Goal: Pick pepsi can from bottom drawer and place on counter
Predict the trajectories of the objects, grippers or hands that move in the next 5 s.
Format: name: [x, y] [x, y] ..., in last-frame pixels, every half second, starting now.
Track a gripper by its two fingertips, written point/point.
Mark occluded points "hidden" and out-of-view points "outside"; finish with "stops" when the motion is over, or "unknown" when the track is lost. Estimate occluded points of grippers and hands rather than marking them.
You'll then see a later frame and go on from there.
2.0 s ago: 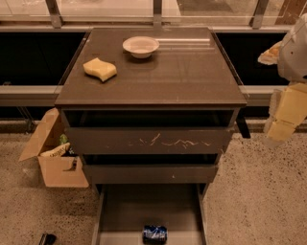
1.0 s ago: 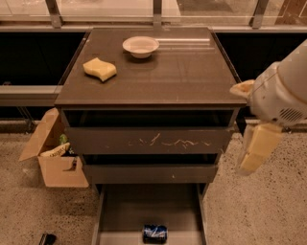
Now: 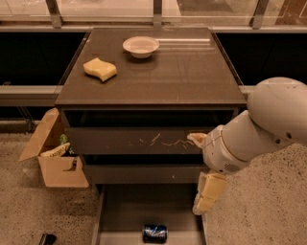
robot gripper: [188, 136]/[197, 212] [180, 149]/[191, 222] [174, 168]/[184, 236] [168, 178]/[174, 241] [166, 179]/[170, 241] [164, 182]/[172, 240] [165, 189]/[174, 241] [165, 193]/[174, 242] [164, 196]/[169, 242] [162, 198]/[164, 243] [160, 200]/[162, 243]

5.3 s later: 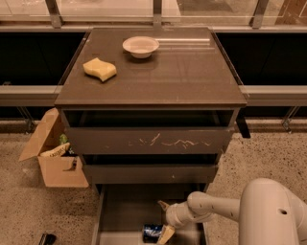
blue pepsi can: [155, 234] [155, 234] [154, 231] [154, 227] [158, 224] [164, 219] [168, 215] [170, 214] [172, 212] [175, 210] [179, 203]
robot gripper: [159, 201]/[160, 243] [158, 204]/[159, 243] [156, 210]/[156, 241] [155, 215]/[155, 235] [160, 213]/[159, 233] [165, 209]/[165, 229] [169, 205]/[170, 226] [170, 202]/[173, 224] [172, 199]/[177, 222] [174, 196]/[180, 221] [177, 189]/[184, 214]

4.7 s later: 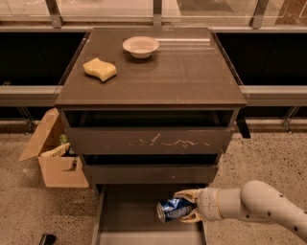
blue pepsi can: [176, 209] [183, 197] [194, 176] [198, 154] [201, 151] [206, 127] [207, 96] [198, 88] [194, 84] [191, 80] [189, 71]
robot gripper: [174, 195]/[181, 220] [181, 182]/[188, 208] [192, 160]/[200, 187] [194, 138]/[203, 166] [197, 134]/[205, 163] [202, 109]/[210, 140] [204, 78]/[211, 109] [197, 71]/[202, 102] [193, 67]/[197, 98] [191, 64]/[195, 94] [190, 57]/[190, 85]

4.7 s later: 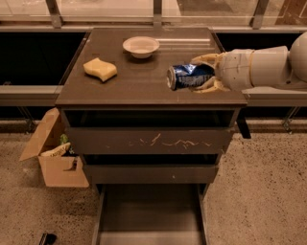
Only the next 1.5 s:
blue pepsi can: [190, 77] [188, 68] [187, 65] [187, 64]
robot gripper: [191, 61]/[193, 91] [190, 55]/[189, 82] [189, 53]/[187, 78] [189, 52]/[186, 75]

